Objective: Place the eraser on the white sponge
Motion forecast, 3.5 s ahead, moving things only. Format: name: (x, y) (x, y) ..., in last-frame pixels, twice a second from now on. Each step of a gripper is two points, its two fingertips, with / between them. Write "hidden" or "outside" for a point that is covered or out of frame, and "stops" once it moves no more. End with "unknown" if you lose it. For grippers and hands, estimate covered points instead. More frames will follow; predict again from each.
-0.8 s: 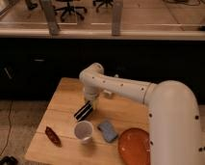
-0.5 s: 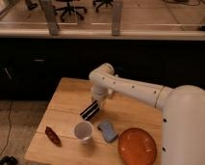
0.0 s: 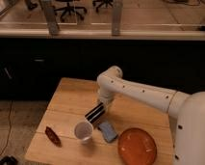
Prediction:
black striped eraser: (95, 113) (96, 119) (101, 126) (103, 128) (103, 129) (103, 130) stops
robot's right gripper: (101, 110)/(100, 109) (101, 116)/(100, 115) (107, 122)/(106, 121) (111, 125)/(110, 124) (110, 127)/(109, 125) (113, 132)/(105, 123) (116, 136)/(101, 119) (116, 136)/(100, 119)

